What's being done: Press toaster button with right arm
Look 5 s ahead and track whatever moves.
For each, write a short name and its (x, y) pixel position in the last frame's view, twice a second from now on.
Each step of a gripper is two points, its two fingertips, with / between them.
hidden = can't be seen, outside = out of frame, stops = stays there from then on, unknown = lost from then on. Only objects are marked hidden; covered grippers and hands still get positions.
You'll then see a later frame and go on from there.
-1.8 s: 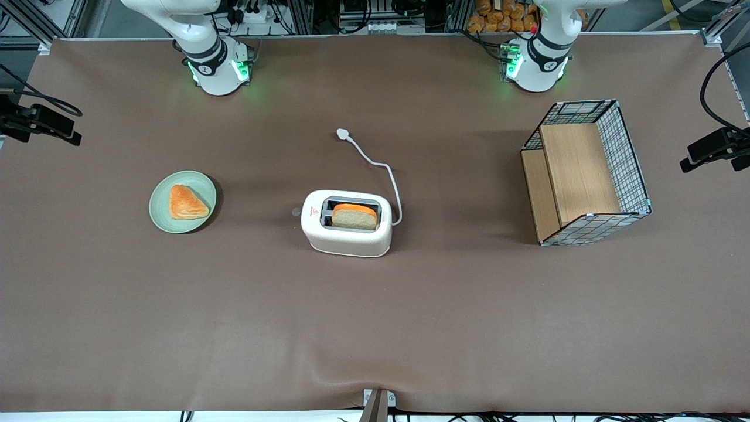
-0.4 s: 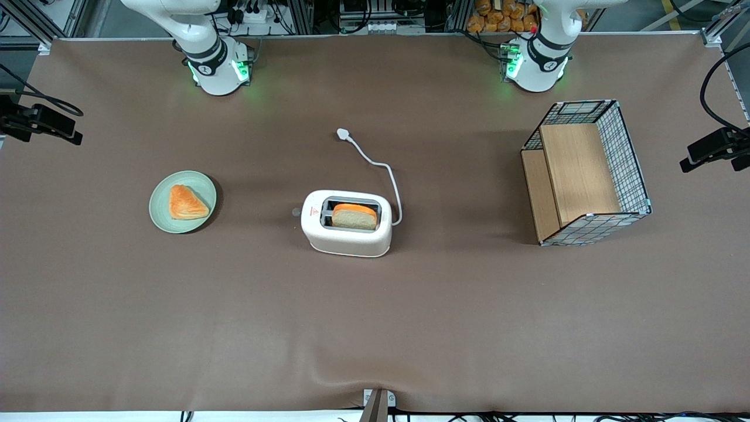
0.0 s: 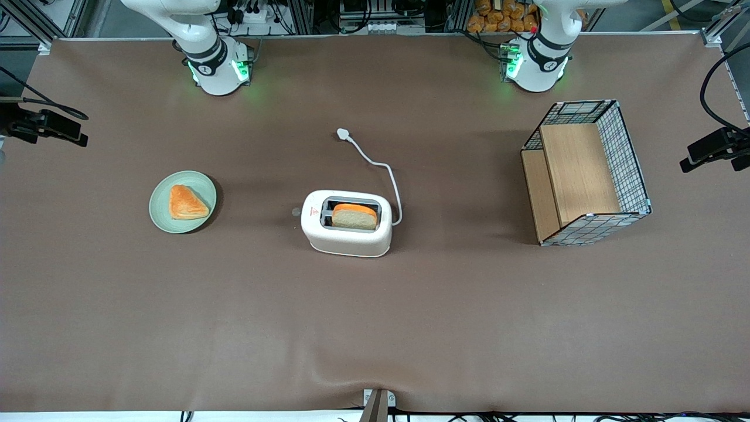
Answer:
gripper: (40, 139)/(86, 142) (85, 148)/(124, 147) (134, 168)/(169, 165) (181, 184)/(215, 177) (211, 192)/(242, 184) (245, 189)/(264, 184) (264, 187)/(265, 187) (275, 192)/(275, 192) (284, 199)/(285, 199) stops

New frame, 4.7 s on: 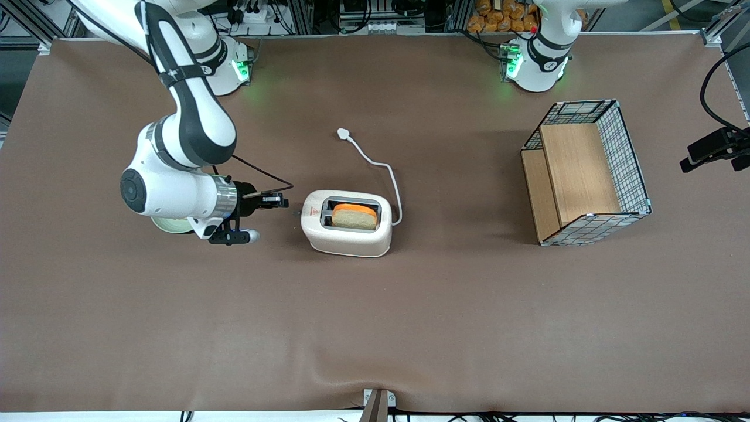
gripper: (287, 203)/(287, 203) (289, 203)/(290, 203) (292, 203)/(292, 203) (293, 207)/(293, 207) (296, 210)/(296, 210) (298, 213)/(298, 213) (299, 215)/(299, 215) (300, 217)/(300, 217) (300, 219)/(301, 219) (300, 219)/(301, 219) (295, 226)/(295, 226)

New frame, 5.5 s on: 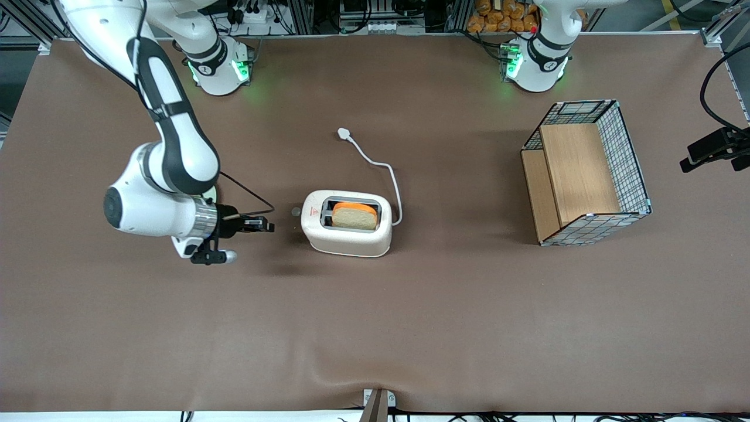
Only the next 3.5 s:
gripper: (272, 228)/(273, 228) (227, 230)/(246, 227) (174, 222)/(205, 217) (129, 214)/(165, 209) (92, 201)/(131, 197) (59, 165)/(101, 161) (45, 143)/(89, 143) (31, 135)/(78, 136)

